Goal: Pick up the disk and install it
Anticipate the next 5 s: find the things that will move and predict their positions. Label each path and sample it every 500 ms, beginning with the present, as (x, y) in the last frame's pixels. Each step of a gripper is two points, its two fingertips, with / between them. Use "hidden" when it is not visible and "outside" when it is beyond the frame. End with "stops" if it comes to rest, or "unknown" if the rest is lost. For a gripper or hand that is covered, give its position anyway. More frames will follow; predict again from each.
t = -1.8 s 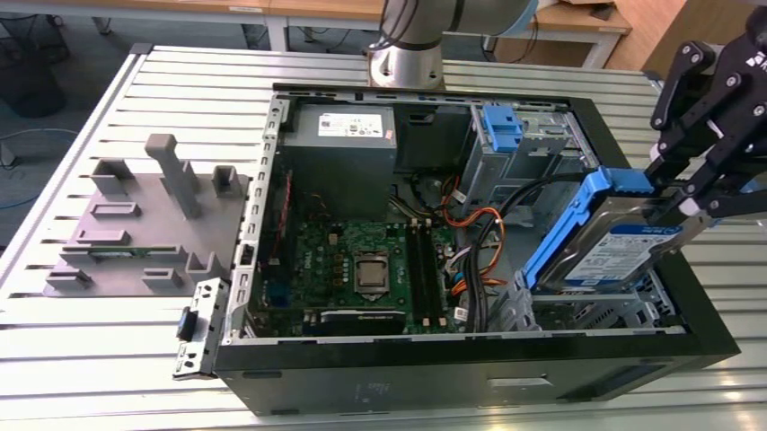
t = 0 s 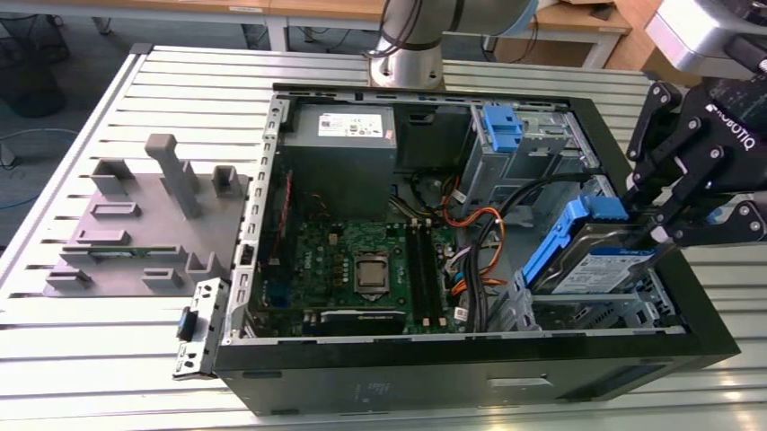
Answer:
hard disk in blue caddy: (600, 256) (599, 259) (596, 262) (592, 267) (587, 272) (583, 276) (581, 279) (581, 279) (570, 292) (560, 305) (560, 305)
black two-finger gripper: (616, 220)/(627, 247) (613, 223)/(624, 249) (609, 227)/(620, 254) (604, 233)/(614, 260) (598, 239)/(607, 266) (593, 245)/(601, 271) (590, 248)/(598, 274) (590, 248)/(598, 274) (587, 246)/(599, 275) stops

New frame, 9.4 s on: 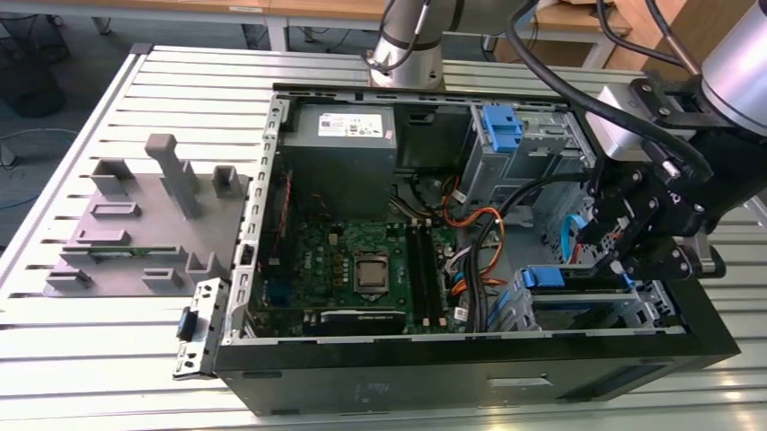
black two-finger gripper: (576, 242)/(592, 275) (578, 238)/(594, 271) (580, 235)/(597, 267) (581, 232)/(599, 265) (582, 231)/(600, 263) (581, 226)/(598, 258) (580, 222)/(596, 254) (579, 219)/(596, 251) (579, 223)/(596, 255) (577, 229)/(592, 259) (576, 230)/(592, 260)

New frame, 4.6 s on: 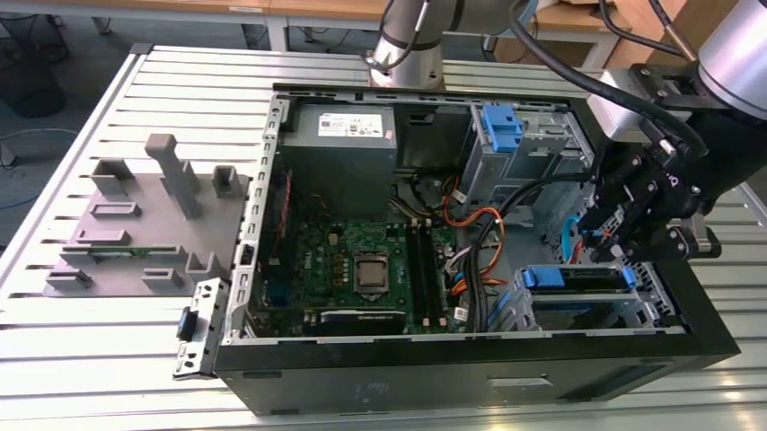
black two-finger gripper: (576, 230)/(592, 260) (576, 231)/(592, 261) (577, 233)/(591, 260) (579, 237)/(590, 256) (581, 241)/(588, 252) (582, 244)/(587, 251) (582, 247)/(587, 254) (581, 250)/(587, 257) (580, 253)/(586, 260) (579, 256)/(585, 263) (578, 259)/(584, 266)

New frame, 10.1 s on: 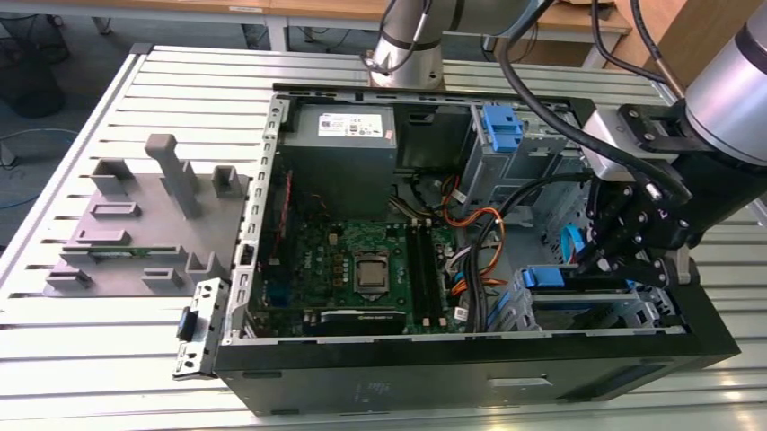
black two-finger gripper: (574, 266)/(579, 273) (573, 267)/(578, 274) (573, 267)/(577, 274) (572, 268)/(577, 275) (572, 268)/(576, 275) (572, 268)/(577, 275) (574, 266)/(579, 274) (579, 263)/(583, 270) (584, 259)/(588, 266) stops

